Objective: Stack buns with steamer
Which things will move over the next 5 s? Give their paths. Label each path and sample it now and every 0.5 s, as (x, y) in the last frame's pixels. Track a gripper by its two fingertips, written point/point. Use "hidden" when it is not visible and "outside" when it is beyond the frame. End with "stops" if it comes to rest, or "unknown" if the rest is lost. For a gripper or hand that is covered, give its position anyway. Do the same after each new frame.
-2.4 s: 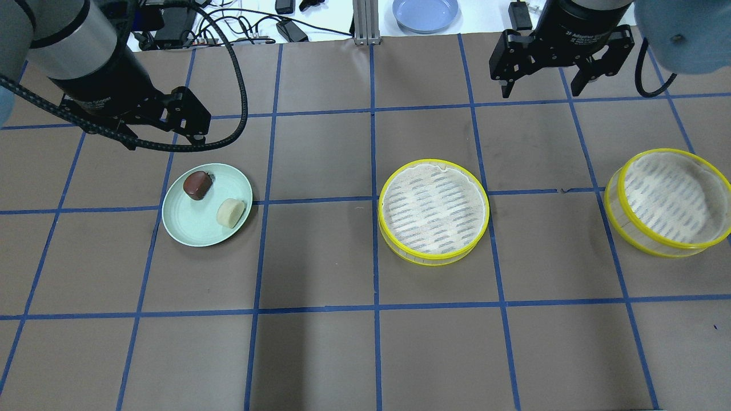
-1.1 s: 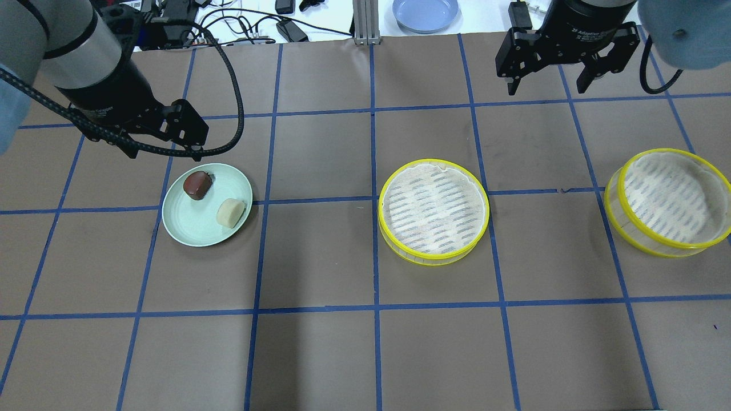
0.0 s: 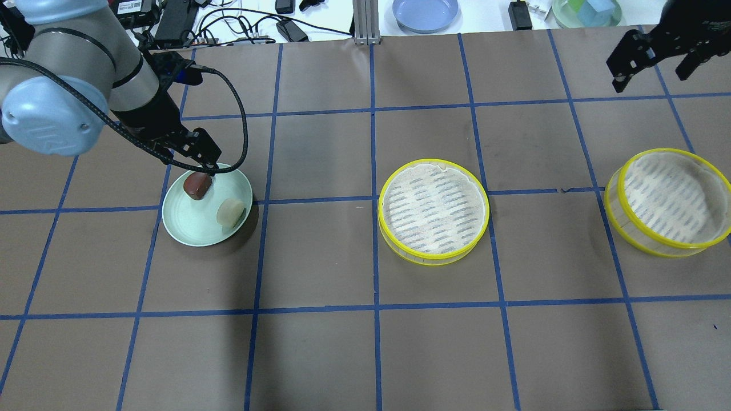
white bun: (231, 212) (231, 212) (231, 212) (231, 212) (229, 203) (228, 193) (270, 170) (356, 174) (389, 192) (396, 213) hidden
yellow-rimmed steamer tray: (669, 202) (669, 202) (669, 202) (669, 202) (664, 184) (658, 163) (624, 147) (594, 142) (570, 148) (547, 159) (514, 171)
robot's left gripper: (172, 163)/(213, 173) (198, 189)/(234, 198) (205, 198)/(230, 206) (214, 205)/(239, 210) (223, 210)/(238, 212) (227, 201)/(230, 202) (263, 165)/(266, 164) (356, 167)/(359, 166) (396, 195)/(399, 194) (397, 213)/(413, 205) (383, 208)/(421, 188)
robot's right gripper: (620, 87)/(679, 76) (688, 118)/outside (690, 155)/(723, 139) (697, 167)/(712, 159) (707, 167)/(710, 165) (723, 140)/(726, 139) (680, 122)/(684, 121) (655, 122)/(660, 121) (628, 123)/(633, 123) (608, 144)/(613, 143) (580, 159)/(585, 159)

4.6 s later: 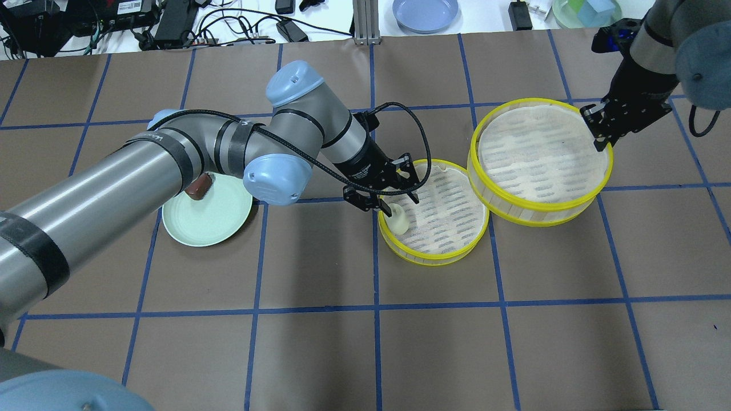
brown bun: (198, 184) (198, 184) (198, 184) (198, 184) (198, 184) (198, 184) (198, 184) (199, 187) (195, 175) (248, 157) (310, 145)
yellow-rimmed steamer tray: (540, 162) (505, 175) (469, 187) (440, 198) stops
robot's left gripper: (394, 212)/(415, 201) (375, 200)/(414, 181) (281, 168)/(322, 160) (198, 154)/(238, 157) (177, 162)/(214, 171) (179, 170)/(212, 182) (182, 176)/(212, 189) (190, 185)/(210, 194) (193, 177)/(199, 179) (236, 146)/(241, 145) (314, 144)/(318, 142)
robot's right gripper: (599, 147)/(604, 146) (574, 163)/(579, 162) (515, 174)/(520, 173) (489, 183)/(493, 182) (492, 184)/(496, 183) (485, 187)/(501, 183) (481, 144)/(527, 134) (498, 93)/(561, 85) (507, 111)/(573, 103) stops

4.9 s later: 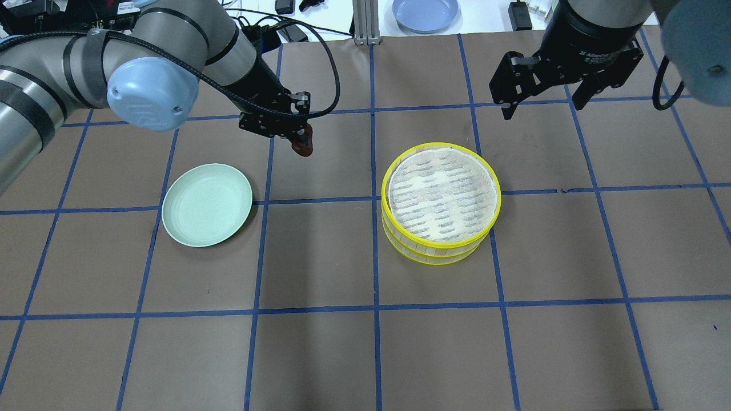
brown bun: (302, 142) (350, 164) (398, 187) (416, 195) (424, 198) (431, 200) stops
robot's left gripper: (302, 143)/(306, 142) (375, 160)/(380, 158) (406, 192)/(410, 190) (401, 200)/(422, 187) (391, 202)/(431, 177) (362, 175)/(405, 154) (256, 132)/(305, 123) (156, 114)/(213, 115) (128, 119)/(190, 121) (129, 125)/(191, 127) (131, 130)/(193, 132)
robot's right gripper: (507, 113)/(572, 105) (508, 111)/(572, 103) (507, 110)/(572, 101) (507, 110)/(571, 101) (507, 110)/(572, 100) (507, 110)/(571, 101) (506, 110)/(571, 101) (506, 104)/(570, 95) (504, 95)/(568, 87) stops

